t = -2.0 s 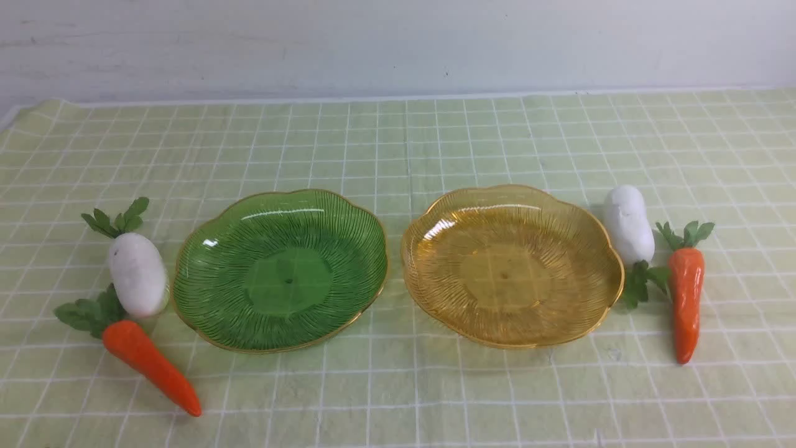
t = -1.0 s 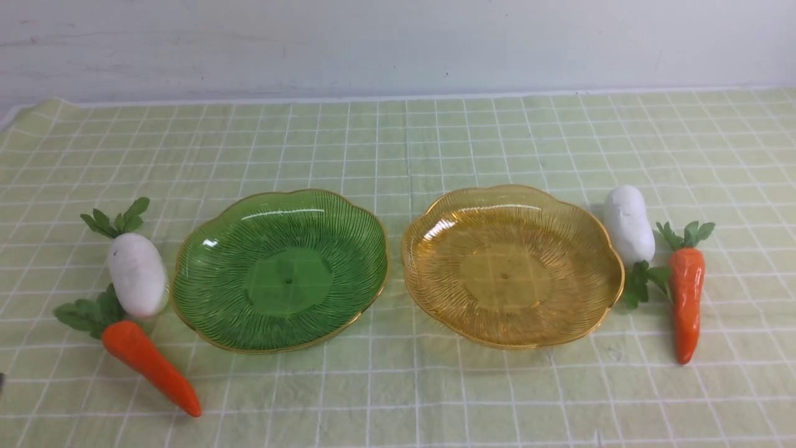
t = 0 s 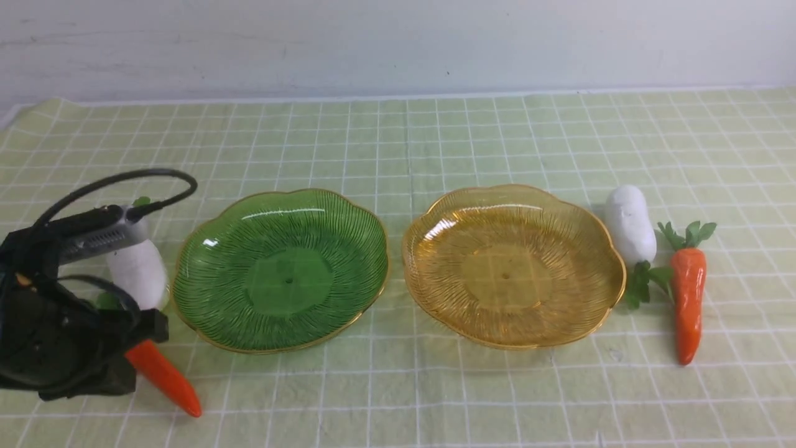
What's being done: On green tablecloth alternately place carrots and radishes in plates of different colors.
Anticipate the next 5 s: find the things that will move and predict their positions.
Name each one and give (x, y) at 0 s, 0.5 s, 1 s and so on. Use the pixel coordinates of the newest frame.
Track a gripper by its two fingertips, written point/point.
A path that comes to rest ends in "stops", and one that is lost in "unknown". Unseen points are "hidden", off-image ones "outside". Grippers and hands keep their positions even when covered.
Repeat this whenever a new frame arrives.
orange toy carrot: (132, 350) (132, 350) (132, 350) (109, 315) (267, 205) (298, 270) stops
orange toy carrot: (687, 286) (687, 286) (687, 286) (687, 286) (687, 286) (683, 265) (589, 179) (362, 203) (323, 250) stops
white toy radish: (132, 261) (132, 261) (132, 261) (137, 261) (99, 276) (110, 271) (107, 272) (109, 271) (109, 271) (104, 242) (129, 175)
robot's left gripper: (126, 383)/(126, 383) (119, 337)/(122, 336) (123, 377)/(169, 353) (103, 348)/(128, 339) (259, 235)/(280, 234) (267, 267)/(313, 263) (154, 187)/(154, 187) (76, 237)/(76, 237) (36, 241)/(82, 227) (88, 295)/(140, 268) (127, 198)/(166, 186)
robot's right gripper: outside (774, 329)/(774, 329) (757, 325)/(757, 325) outside (710, 302)/(745, 313) (687, 325)/(713, 332) (573, 208)/(592, 213) (349, 246)/(369, 248) (336, 213)/(380, 215) (400, 91)/(425, 88) (647, 79)/(675, 70)

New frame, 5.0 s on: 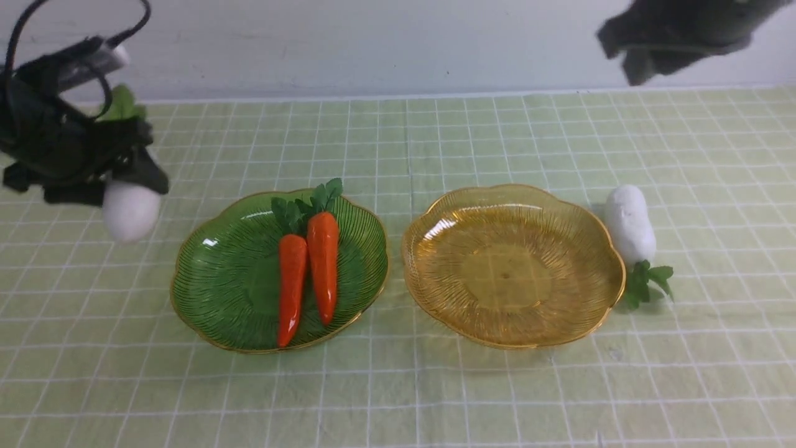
white toy radish: (129, 175) (456, 195) (499, 254) (507, 253) (516, 251) (522, 250) stops
white toy radish: (633, 241) (633, 241) (633, 241) (590, 251) (546, 260) (509, 271) (502, 283) stops
robot's left gripper: (127, 198)/(166, 186) (442, 213)/(480, 210) (462, 262)/(513, 260) (423, 205)/(427, 205) (295, 118)/(295, 118) (245, 169)/(245, 169) (189, 148)/(189, 148) outside (1, 411)/(1, 411) outside outside
robot's right gripper: (647, 79)/(675, 70) (686, 168)/(723, 176) (615, 205)/(660, 215) (654, 185)/(687, 196) (548, 155)/(581, 164) (473, 257)/(508, 246) (554, 79)/(569, 75) outside outside outside outside

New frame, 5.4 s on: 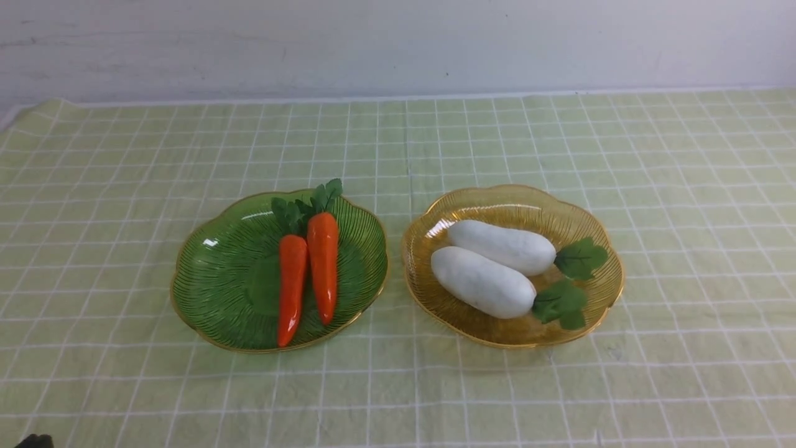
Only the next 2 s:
robot's left gripper: (42, 446)/(42, 446) outside stops

